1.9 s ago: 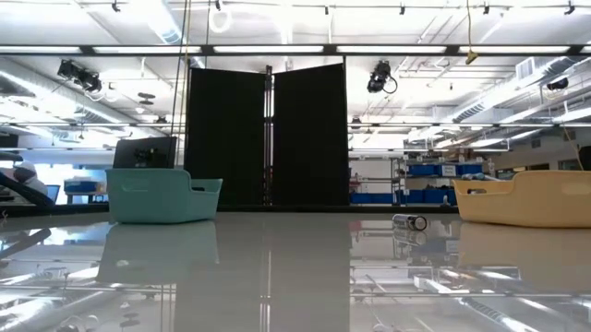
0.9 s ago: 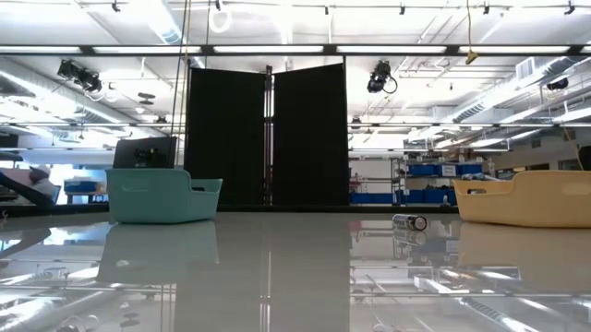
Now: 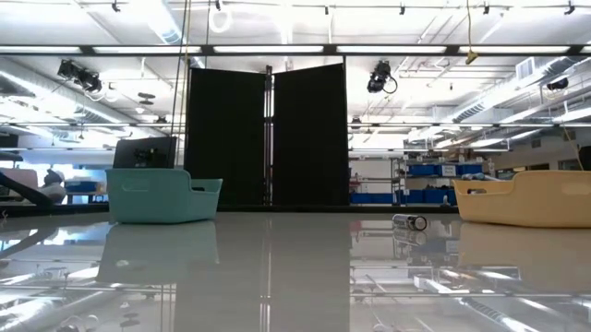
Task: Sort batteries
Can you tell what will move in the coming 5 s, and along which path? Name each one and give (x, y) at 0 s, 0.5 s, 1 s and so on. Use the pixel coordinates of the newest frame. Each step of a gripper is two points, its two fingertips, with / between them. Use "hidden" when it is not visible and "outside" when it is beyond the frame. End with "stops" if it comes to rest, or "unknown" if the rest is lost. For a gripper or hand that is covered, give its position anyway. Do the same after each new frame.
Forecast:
robot's left gripper: outside outside outside outside outside (252, 12)/outside (258, 57)/(252, 49) (260, 65)/(255, 59) stops

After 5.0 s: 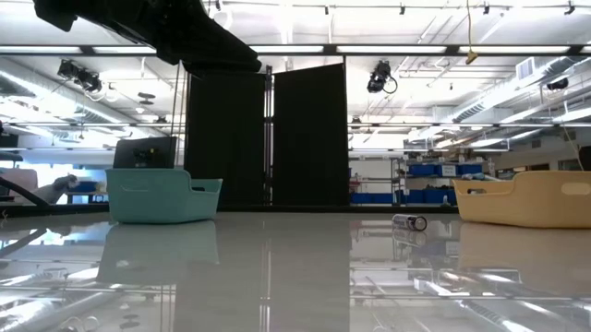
black and silver battery: (409, 222) (409, 222) (409, 222) (409, 222) (409, 222) (409, 222) (409, 222) (409, 222) (409, 222) (420, 222) (434, 212)
robot's left gripper: (259, 67)/(255, 59) (259, 67)/(255, 59) (259, 67)/(255, 59) (259, 67)/(255, 59) (257, 71)/(253, 65) (246, 87)/(242, 84) (214, 83)/(213, 82) (198, 88)/(197, 88) (174, 88)/(174, 88) (173, 101)/(172, 101) (161, 97)/(161, 97)
robot's right gripper: outside outside outside outside outside outside (496, 128)/(497, 129) (410, 170)/(418, 173) (397, 205)/(413, 207) (399, 226)/(414, 225) (410, 220)/(415, 219)

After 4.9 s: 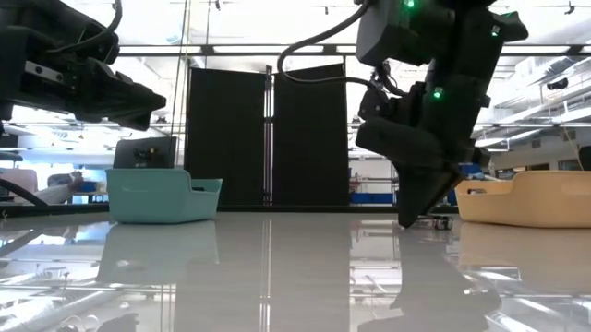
black and silver battery: (430, 222) (451, 172) (477, 139) (503, 109) hidden hidden hidden hidden hidden hidden hidden
robot's left gripper: (163, 100)/(163, 100) (152, 90)/(151, 90) (140, 79)/(140, 79) (135, 79)/(135, 79) (137, 78)/(136, 78) (137, 79)/(137, 79) (137, 80)/(137, 80) (137, 80)/(137, 80) (146, 86)/(146, 86) (153, 92)/(153, 92) (159, 97)/(159, 97)
robot's right gripper: (406, 223)/(411, 223) (428, 182)/(432, 180) (459, 116)/(461, 116) (483, 113)/(486, 114) (499, 189)/(503, 189) (506, 209)/(509, 208) (508, 210)/(515, 208) (473, 184)/(474, 184) (402, 135)/(402, 135) (397, 128)/(397, 128) (427, 119)/(427, 119)

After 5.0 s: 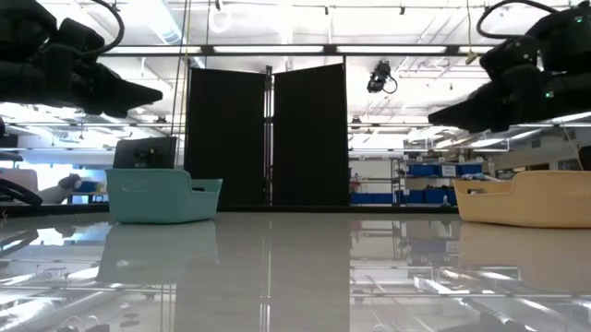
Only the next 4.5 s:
robot's left gripper: (159, 97)/(159, 97) (159, 98)/(159, 98) (162, 102)/(162, 102) (163, 100)/(163, 99) (164, 83)/(163, 83) stops
robot's right gripper: (427, 119)/(427, 119) (446, 112)/(446, 112) (446, 119)/(446, 119) (445, 129)/(445, 129) stops

